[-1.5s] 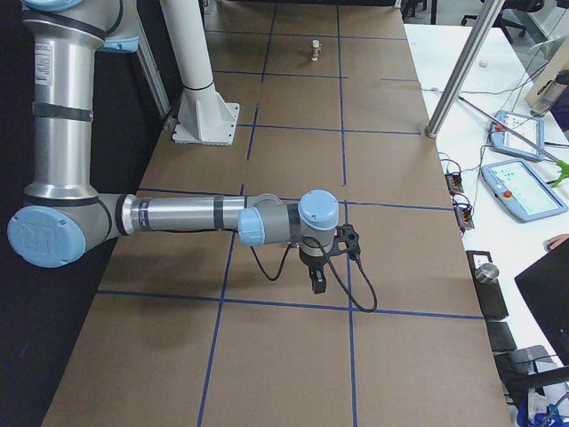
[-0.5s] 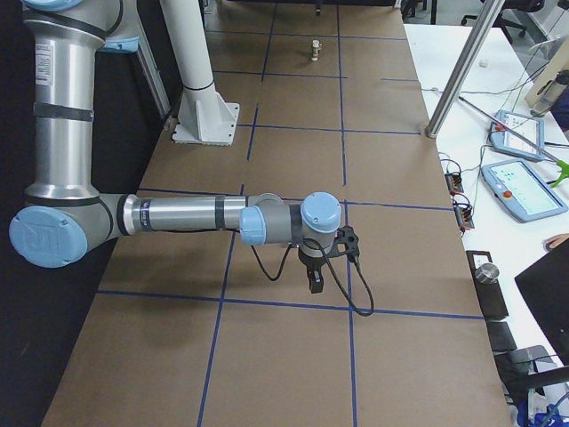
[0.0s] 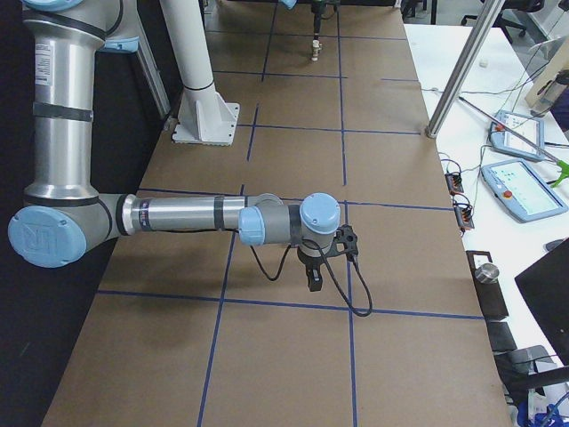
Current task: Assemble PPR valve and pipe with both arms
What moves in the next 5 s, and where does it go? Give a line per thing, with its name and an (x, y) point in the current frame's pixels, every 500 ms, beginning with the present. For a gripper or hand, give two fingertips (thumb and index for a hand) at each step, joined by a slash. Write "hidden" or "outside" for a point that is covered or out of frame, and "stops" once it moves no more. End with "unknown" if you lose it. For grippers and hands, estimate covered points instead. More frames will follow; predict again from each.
white and brass PPR valve: (316, 50) (316, 50) (316, 50) (316, 50) (316, 50) (317, 49) (321, 47) (318, 67) (314, 89) (311, 108) (307, 114)
human hand: outside outside outside (562, 244)/(557, 239) (556, 246)/(551, 241) (552, 247)/(546, 243) (551, 247)/(545, 242) (552, 247)/(547, 243) (554, 247)/(549, 243) (555, 247)/(551, 243) (558, 245)/(554, 242)
robot's left gripper: (315, 34)/(314, 41) (312, 43)/(312, 51) (313, 44)/(312, 51) (313, 44)/(312, 51) (313, 44)/(312, 51) (313, 45)/(313, 50) (319, 43)/(319, 46) (325, 55)/(325, 58) (312, 85)/(313, 89) (308, 105)/(308, 109) (307, 110)/(307, 115)

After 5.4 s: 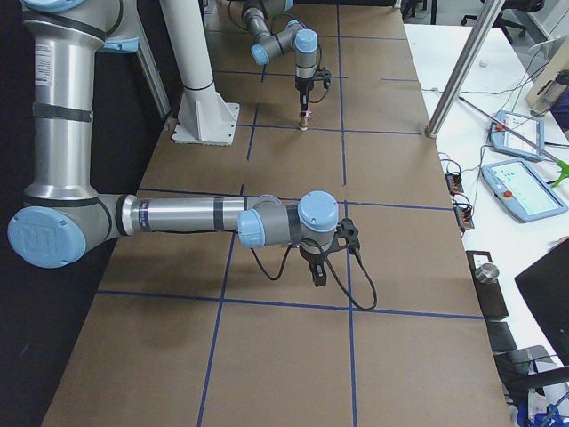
small metal pipe fitting: hidden hidden hidden hidden hidden (293, 242) (293, 242) (293, 242) (299, 229) (303, 192) (304, 135)
robot's left gripper: (303, 113)/(303, 117) (302, 114)/(302, 118) (302, 109)/(302, 120) (302, 103)/(302, 114) (303, 87)/(303, 96) (302, 80)/(302, 89) (301, 79)/(301, 87) (301, 79)/(301, 87) (301, 79)/(301, 87) (300, 77)/(300, 85) (299, 73)/(298, 82)
robot's right gripper: (309, 250)/(317, 279) (309, 250)/(317, 279) (309, 250)/(317, 279) (307, 242)/(315, 269) (306, 224)/(311, 249) (298, 224)/(301, 248) (294, 228)/(298, 251) (292, 234)/(296, 252) (298, 231)/(300, 238) (310, 191)/(311, 197) (313, 131)/(313, 137)

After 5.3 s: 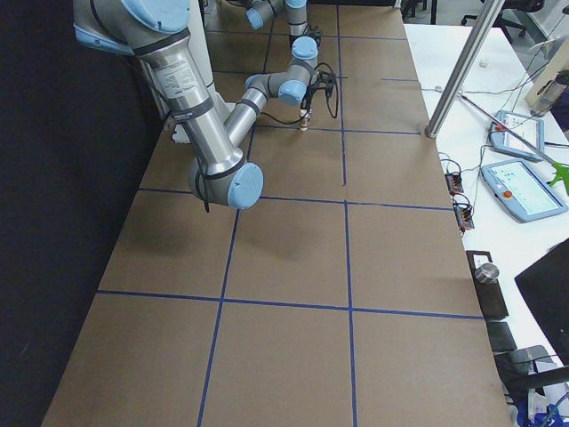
robot's left gripper: (300, 71)/(298, 80) (299, 70)/(297, 80) (299, 70)/(297, 80) (299, 71)/(297, 80) (299, 71)/(296, 80) (299, 70)/(297, 80) (299, 70)/(297, 80) (299, 70)/(297, 80) (299, 70)/(297, 79) (299, 61)/(297, 70) (306, 48)/(302, 57)
robot's right gripper: (310, 107)/(309, 112) (306, 95)/(304, 100) (307, 101)/(304, 105) (306, 103)/(303, 107) (305, 105)/(303, 109) (305, 106)/(303, 110) (305, 107)/(302, 112) (307, 103)/(301, 114) (306, 96)/(299, 110) (301, 103)/(294, 121) (305, 144)/(302, 163)

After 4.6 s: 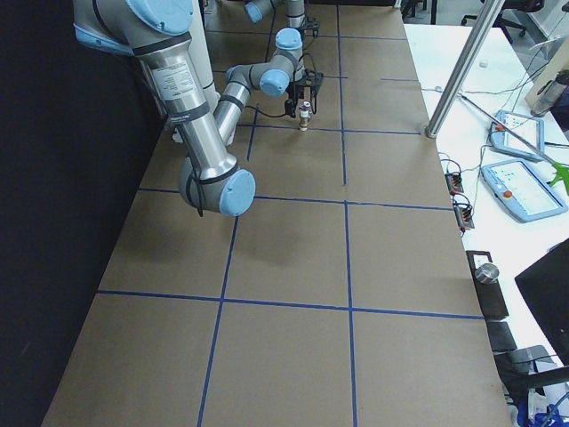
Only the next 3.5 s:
robot's left gripper: (300, 59)/(298, 68) (308, 46)/(303, 55) (314, 21)/(308, 30) (319, 3)/(312, 10) outside/(311, 4) stops
robot's right gripper: (301, 108)/(294, 126) (306, 150)/(303, 170) (308, 188)/(310, 212) (309, 252)/(315, 280) (302, 272)/(308, 302) (303, 266)/(311, 296) (304, 264)/(312, 295) (303, 260)/(309, 291)

